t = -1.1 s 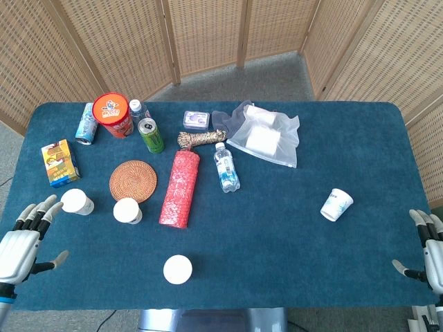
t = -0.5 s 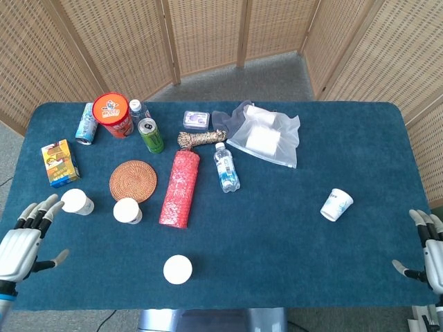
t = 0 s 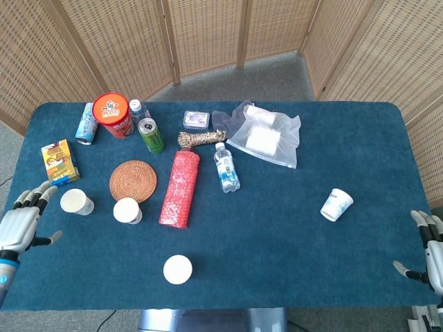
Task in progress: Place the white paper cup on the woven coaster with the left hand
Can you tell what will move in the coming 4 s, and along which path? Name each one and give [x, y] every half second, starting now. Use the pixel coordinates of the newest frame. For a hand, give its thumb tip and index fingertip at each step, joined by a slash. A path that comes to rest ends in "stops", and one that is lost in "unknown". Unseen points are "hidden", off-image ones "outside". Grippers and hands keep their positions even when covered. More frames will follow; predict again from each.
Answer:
white paper cup: [77, 202] [77, 202] [78, 203] [84, 198] [98, 185] [121, 179] [127, 174] stops
left robot hand: [61, 232]/[57, 187] [66, 223]/[60, 182] [81, 216]/[78, 180] [91, 203]/[90, 174] [105, 190]/[104, 161] [127, 185]/[128, 158] [129, 187]/[125, 150] [101, 194]/[99, 152] [68, 220]/[61, 177]
right robot hand: [395, 262]/[412, 212] [397, 261]/[415, 210] [398, 260]/[418, 209] stops

